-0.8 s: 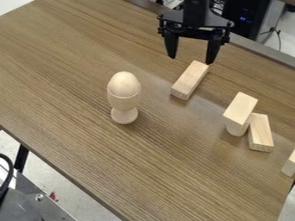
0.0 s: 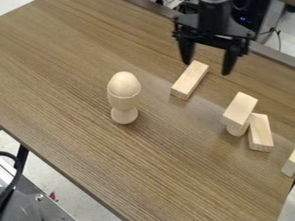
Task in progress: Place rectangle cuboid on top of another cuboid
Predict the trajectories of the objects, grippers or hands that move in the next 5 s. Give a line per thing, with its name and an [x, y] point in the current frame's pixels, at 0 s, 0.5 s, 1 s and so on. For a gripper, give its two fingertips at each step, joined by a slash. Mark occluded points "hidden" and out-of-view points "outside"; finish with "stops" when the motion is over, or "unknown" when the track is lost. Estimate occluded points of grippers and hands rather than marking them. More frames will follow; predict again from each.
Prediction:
short wooden rectangular block: [240, 111] [240, 111] [240, 111] [240, 111] [240, 111] [240, 111] [239, 109] [238, 104] [223, 88] [204, 72] [196, 74]
black robot gripper: [187, 65]/[224, 75] [222, 81]/[258, 98] [242, 94]/[277, 114] [240, 99]/[274, 119] [236, 99]/[270, 118] [230, 99]/[264, 117] [227, 98]/[259, 114] [229, 96]/[254, 108] [215, 81]/[238, 91] [195, 66]/[217, 74] [189, 68]/[210, 76]

